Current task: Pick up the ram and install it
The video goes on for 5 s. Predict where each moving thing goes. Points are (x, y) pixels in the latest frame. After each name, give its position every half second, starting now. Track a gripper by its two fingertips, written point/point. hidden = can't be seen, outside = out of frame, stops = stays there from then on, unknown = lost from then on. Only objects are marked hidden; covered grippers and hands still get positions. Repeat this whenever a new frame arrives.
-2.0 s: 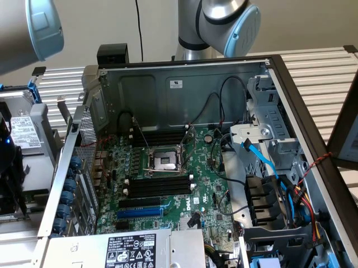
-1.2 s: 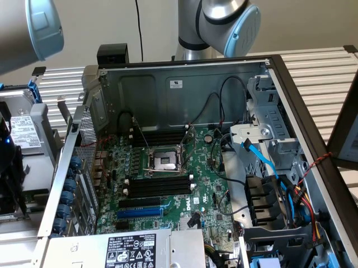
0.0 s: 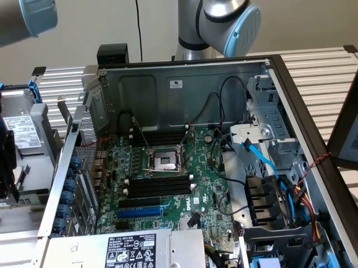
green RAM stick: (3, 202) (1, 193) (0, 184) (0, 174) (0, 166) (0, 157) (0, 150) (1, 142) (4, 135) (6, 128) (9, 121)
black two-finger gripper: (16, 202)/(18, 199) (11, 193)/(13, 190) (6, 183)/(7, 180) (0, 174)/(1, 170) outside outside outside outside outside outside (18, 121)/(20, 117)

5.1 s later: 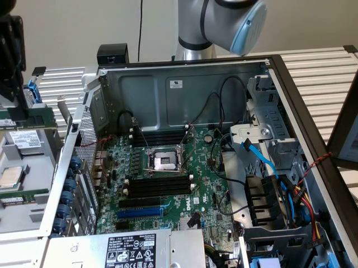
green RAM stick: (10, 120) (24, 118) (38, 117) (53, 116) (68, 115) (83, 113) (98, 111) (113, 108) (126, 105) (133, 99) (143, 94)
black two-finger gripper: (18, 121)/(20, 117) (33, 119)/(35, 115) (48, 118)/(50, 114) (63, 116)/(65, 113) (79, 115)/(80, 111) (95, 113)/(96, 109) (110, 111)/(111, 107) (125, 109)/(126, 105) (139, 105)/(139, 102) (146, 99)/(147, 95) (155, 94)/(155, 90)

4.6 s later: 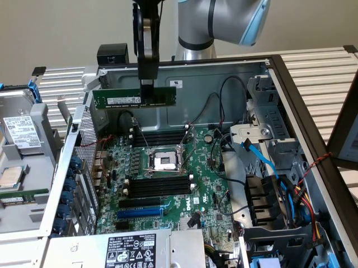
green RAM stick: (135, 98) (145, 93) (151, 89) (152, 86) (154, 82) (155, 79) (155, 83) (156, 86) (156, 90) (156, 94) (158, 99)
black two-finger gripper: (147, 98)/(148, 94) (157, 93)/(157, 89) (163, 89)/(163, 85) (164, 85)/(164, 81) (165, 82)/(165, 78) (166, 78)/(166, 74) (167, 82)/(167, 78) (167, 86)/(167, 82) (167, 90)/(167, 86) (168, 94)/(168, 91) (169, 99)/(169, 95)

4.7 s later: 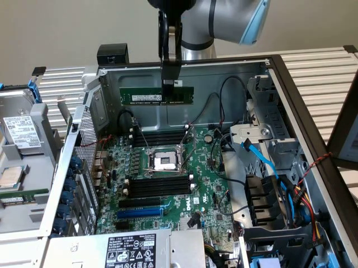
green RAM stick: (157, 95) (158, 101) (160, 106) (161, 111) (163, 114) (163, 118) (161, 123) (161, 129) (161, 135) (162, 144) (163, 153)
black two-finger gripper: (168, 96)/(168, 92) (169, 102)/(169, 98) (170, 107)/(170, 103) (171, 113)/(171, 109) (173, 115)/(173, 111) (173, 118)/(173, 114) (171, 123)/(171, 119) (171, 128)/(171, 125) (171, 135)/(171, 131) (172, 144)/(172, 140) (172, 153)/(172, 149)

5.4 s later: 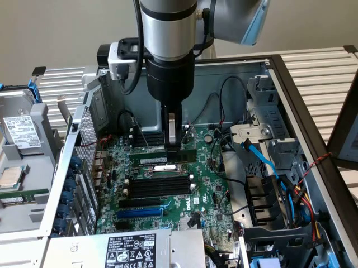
green RAM stick: (163, 158) (162, 162) (162, 166) (161, 170) (160, 171) (157, 172) (157, 174) (157, 177) (157, 179) stops
black two-finger gripper: (173, 158)/(173, 154) (172, 162)/(172, 158) (171, 166)/(171, 162) (171, 170)/(171, 166) (169, 171)/(169, 168) (166, 173)/(166, 169) (166, 175)/(166, 171) (166, 178)/(166, 174) (167, 180)/(167, 176) stops

